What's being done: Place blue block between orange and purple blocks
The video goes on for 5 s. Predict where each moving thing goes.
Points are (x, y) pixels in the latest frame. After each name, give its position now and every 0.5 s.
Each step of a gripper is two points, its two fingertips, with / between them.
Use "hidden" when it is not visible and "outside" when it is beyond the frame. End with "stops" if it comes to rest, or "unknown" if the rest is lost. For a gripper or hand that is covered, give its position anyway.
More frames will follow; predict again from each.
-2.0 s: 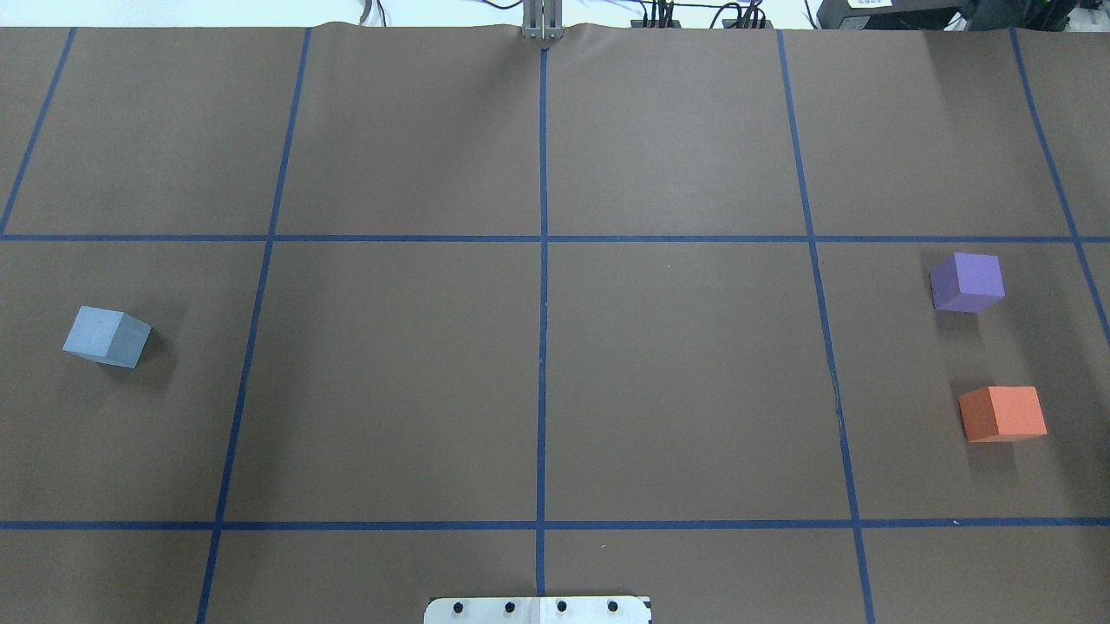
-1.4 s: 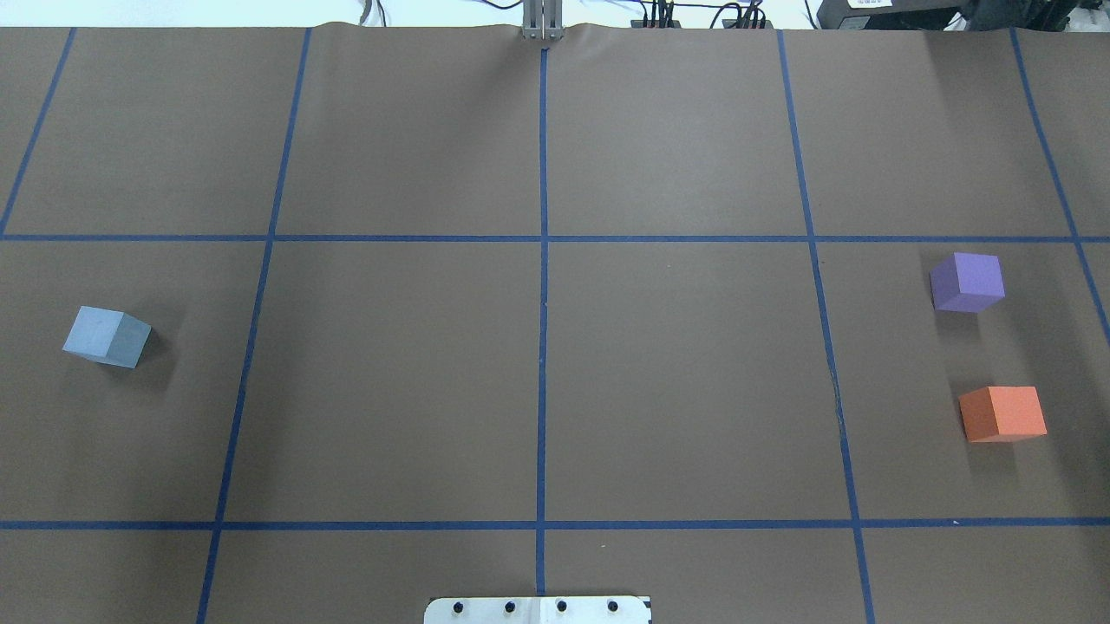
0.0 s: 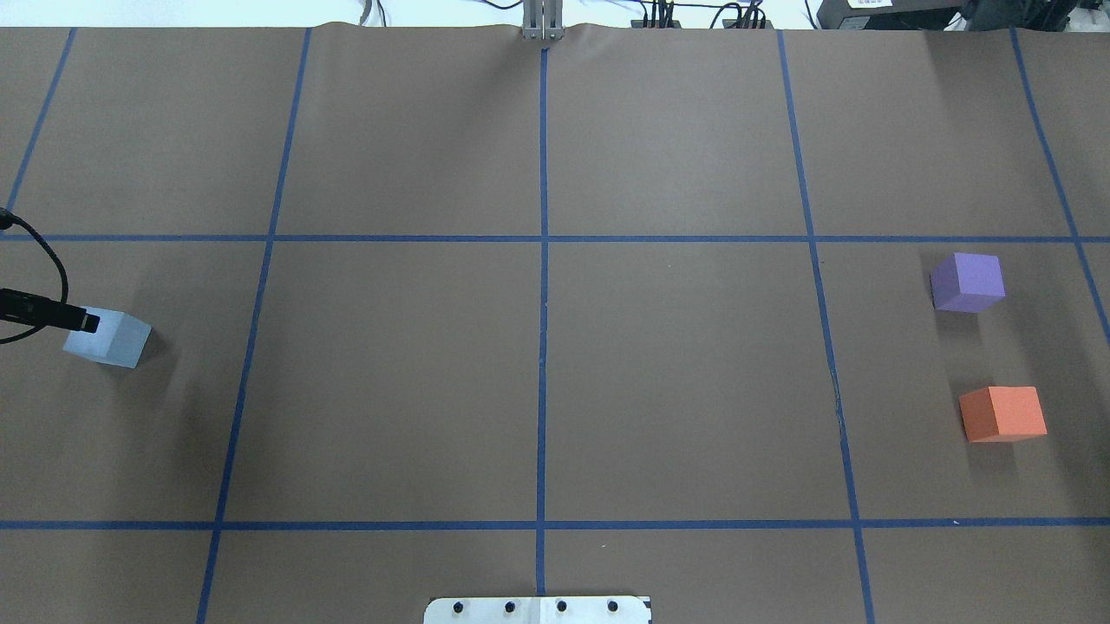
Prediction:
light blue block: (108, 336) (108, 336) (121, 329) (185, 295) (297, 285) (471, 305) (519, 313) (542, 321) stops
robot's left gripper: (40, 313)/(97, 326) (70, 332)/(130, 343) (98, 338)/(139, 347) (151, 310)/(186, 320) (288, 282)/(326, 288) (453, 310)/(492, 312) (517, 318)/(555, 318) (518, 320)/(574, 319) (496, 255)/(563, 261) (369, 168)/(439, 190) (184, 142)/(257, 169)
robot's right gripper: outside outside outside outside outside outside outside outside outside (1064, 184)/outside (811, 178)/(870, 169)

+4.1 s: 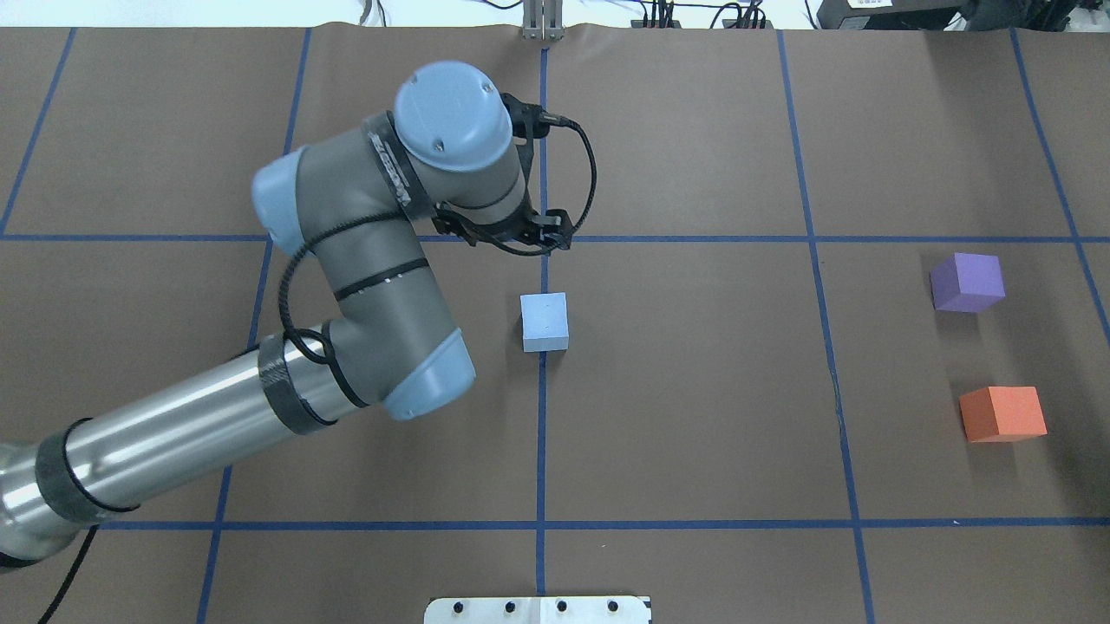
light blue block: (545, 322) (545, 322) (545, 322) (545, 322) (545, 322) (545, 322) (545, 322) (545, 322) (548, 312) (620, 292) (774, 269)
robot's left gripper: (479, 239)/(547, 248) (331, 154)/(401, 178) (151, 149)/(225, 174) outside/(59, 211) outside outside stops
robot's right gripper: outside (1017, 174)/(1069, 157) (767, 187)/(828, 180) (613, 257)/(683, 252) (524, 293)/(594, 287) (503, 303)/(569, 296) (510, 324)/(575, 315) (515, 329)/(575, 321) (516, 326)/(565, 320) (572, 280)/(612, 277) (724, 251)/(765, 246)

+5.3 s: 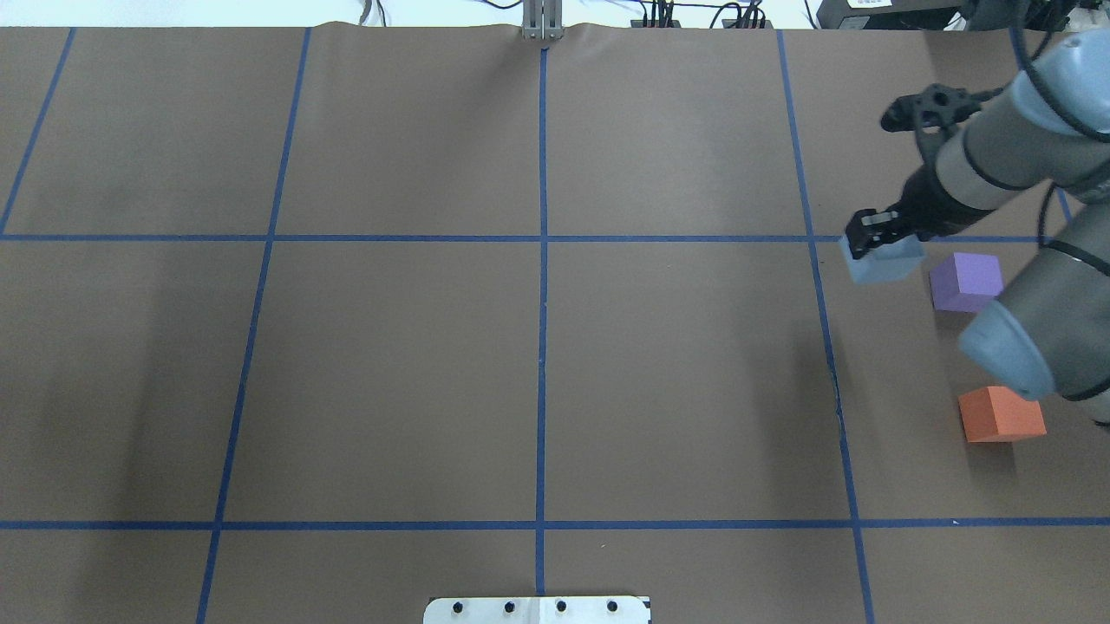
light blue block: (881, 253) (983, 288) (1009, 308) (995, 320) (985, 333) (975, 347) stops
robot's right gripper: (846, 254)/(886, 248) (979, 295)/(1018, 292) (976, 305)/(1014, 306) (949, 322)/(987, 323) (943, 336)/(980, 336) (940, 345)/(986, 343) (943, 334)/(1004, 329) (1055, 284)/outside outside outside outside

